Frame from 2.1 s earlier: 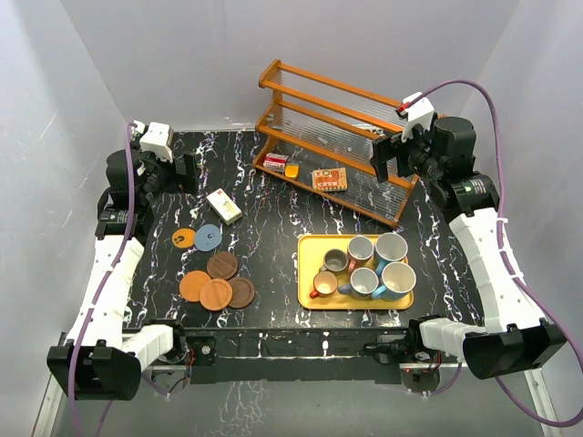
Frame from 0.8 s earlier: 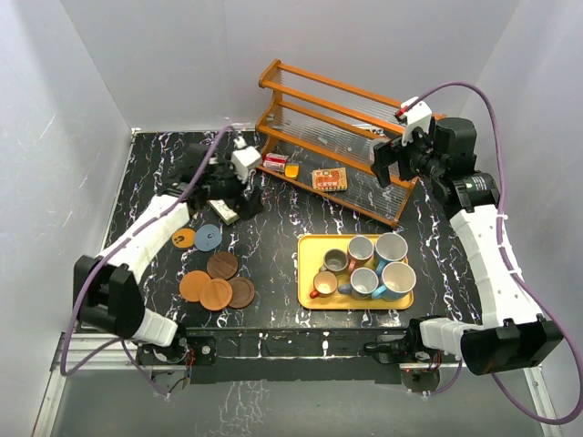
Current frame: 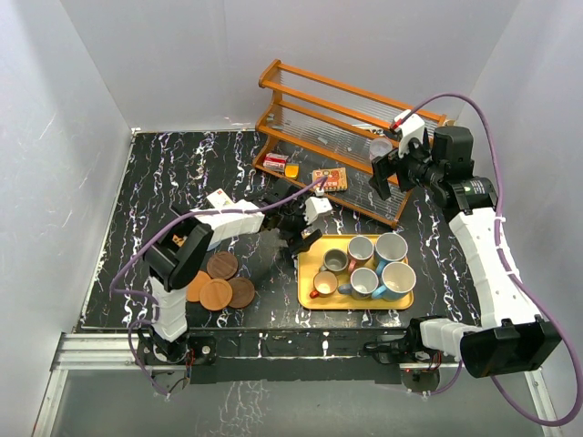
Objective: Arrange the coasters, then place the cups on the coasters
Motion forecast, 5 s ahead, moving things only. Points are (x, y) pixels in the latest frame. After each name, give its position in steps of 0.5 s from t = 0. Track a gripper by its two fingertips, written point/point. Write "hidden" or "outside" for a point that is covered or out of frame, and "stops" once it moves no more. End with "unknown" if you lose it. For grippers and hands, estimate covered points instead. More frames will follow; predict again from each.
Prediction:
yellow tray: (355, 271) (355, 271) (348, 268) (341, 264) stops
small dark grey cup: (335, 261) (335, 261) (328, 257) (320, 253) stops
pink mug: (360, 251) (359, 251) (352, 247) (344, 243) (340, 240) stops
blue mug with grey inside: (390, 250) (389, 250) (381, 245) (373, 240) (369, 238) stops
light blue mug with cream inside: (396, 280) (396, 280) (388, 275) (380, 270) (376, 267) stops
grey mug: (363, 283) (362, 283) (354, 278) (347, 274) stops
small orange cup: (324, 284) (324, 284) (317, 280) (311, 276) stops
small white box: (224, 206) (224, 206) (224, 206) (224, 206) (226, 206) (235, 206) (252, 218) (252, 218) (268, 217) (285, 215) (286, 215)
robot's left gripper: (298, 225)/(308, 250) (291, 214)/(305, 235) (270, 210)/(286, 229) (243, 193)/(264, 211) (203, 196)/(230, 203) (227, 204)/(247, 204) (242, 207)/(264, 209) (225, 211)/(245, 225) (244, 222)/(255, 231) (261, 213)/(275, 228) (214, 218)/(231, 236)
robot's right gripper: (370, 180)/(401, 161) (366, 189)/(395, 170) (355, 196)/(379, 175) (336, 197)/(356, 173) (336, 207)/(354, 182) stops

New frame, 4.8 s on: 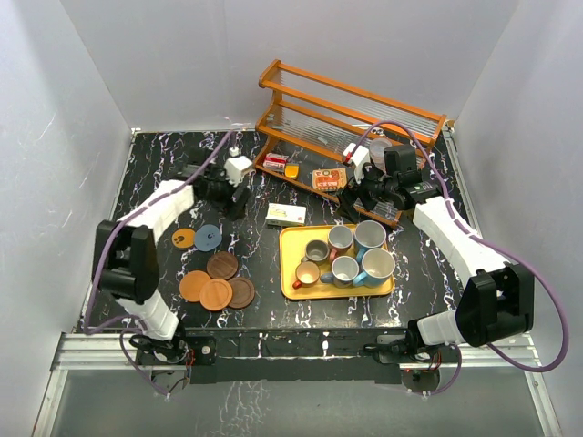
dark wooden coaster: (222, 266) (222, 266) (224, 262) (231, 245) (236, 225) (234, 214) (233, 207) stops
dark wooden coaster: (240, 292) (240, 292) (240, 292) (240, 292) (240, 292) (240, 292) (240, 292) (240, 292) (240, 292) (240, 292) (232, 257)
robot's left gripper: (227, 200)/(245, 216) (214, 241)/(227, 260) (215, 251)/(223, 263) (232, 238)/(236, 245) (236, 207)/(240, 212) (232, 192)/(238, 198) (221, 199)/(235, 215) (213, 231)/(225, 248) (237, 258)/(242, 279) (238, 260)/(243, 281) (223, 231)/(233, 244)

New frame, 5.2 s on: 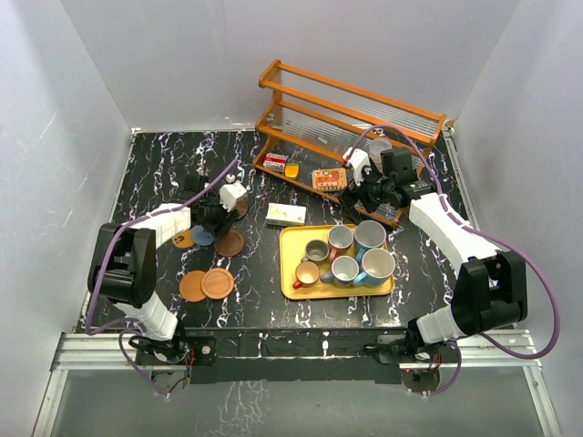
dark wooden coaster: (229, 242) (206, 218) (196, 208) stops
blue coaster: (202, 233) (178, 227) (173, 228) (173, 228) (173, 228) (173, 228) (173, 228) (171, 226) (169, 224) (167, 226) hidden
robot's left gripper: (215, 219)/(226, 231) (182, 203)/(196, 212) (173, 195)/(188, 202) (179, 194)/(196, 201) (188, 190)/(206, 198) (189, 195)/(208, 204) (173, 219)/(193, 228) (167, 228)/(188, 235) (160, 223)/(181, 227) (159, 231)/(180, 238) (160, 238)/(179, 243)

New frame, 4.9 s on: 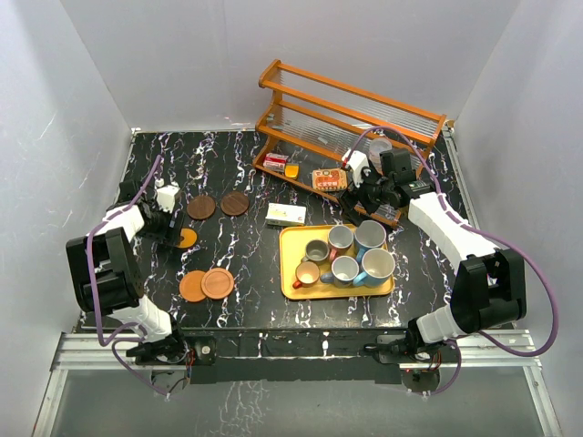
orange coaster with black marks: (184, 238) (184, 238) (184, 238) (195, 238) (212, 239) (228, 240) (229, 239) (230, 238) (231, 236) (232, 233) (233, 231)
robot's left gripper: (158, 236)/(179, 242) (161, 244)/(181, 249) (165, 247)/(185, 252) (170, 232)/(189, 238) (179, 233)/(196, 240) (224, 227)/(237, 239) (231, 224)/(245, 239) (221, 233)/(237, 253) (214, 239)/(230, 258) (220, 231)/(235, 245) (203, 232)/(221, 246)

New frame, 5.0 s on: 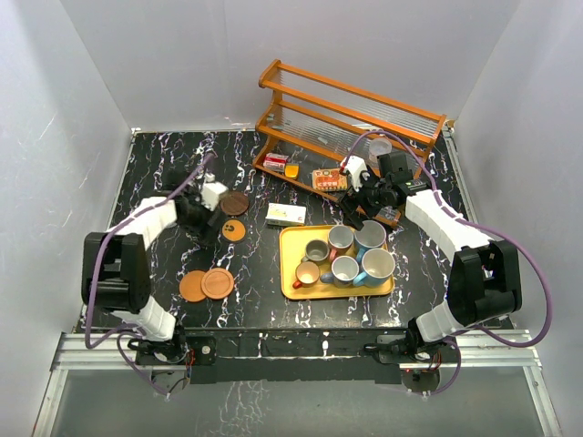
blue coaster: hidden (168, 217) (168, 217) (173, 226) (185, 231) (193, 233) (196, 234) (197, 234) (199, 234) (199, 234) hidden
robot's left gripper: (196, 228)/(215, 241) (150, 213)/(175, 216) (154, 210)/(175, 212) (160, 225)/(178, 230) (176, 231)/(192, 237) (183, 232)/(199, 239) (185, 232)/(202, 239) (185, 232)/(203, 239) (188, 230)/(209, 238) (201, 241)/(216, 259) (211, 257)/(221, 277)

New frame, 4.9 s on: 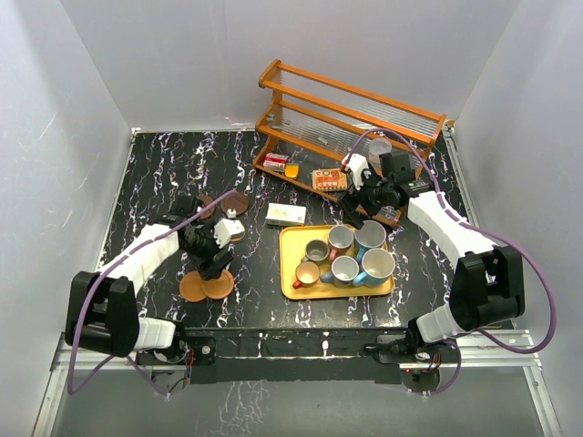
light wooden coaster: (218, 283) (219, 282) (227, 273) (229, 271) stops
light wooden coaster: (195, 286) (195, 286) (195, 286) (195, 286) (195, 286) (195, 286) (195, 286) (195, 285) (195, 280) (195, 275) (195, 269)
robot's left gripper: (209, 255)/(219, 276) (220, 251)/(229, 272) (227, 244)/(237, 263) (229, 239)/(240, 258) (227, 240)/(239, 260) (218, 233)/(231, 253) (182, 258)/(198, 277) (180, 263)/(197, 280) (180, 250)/(198, 265) (180, 241)/(199, 255) (180, 240)/(199, 255)

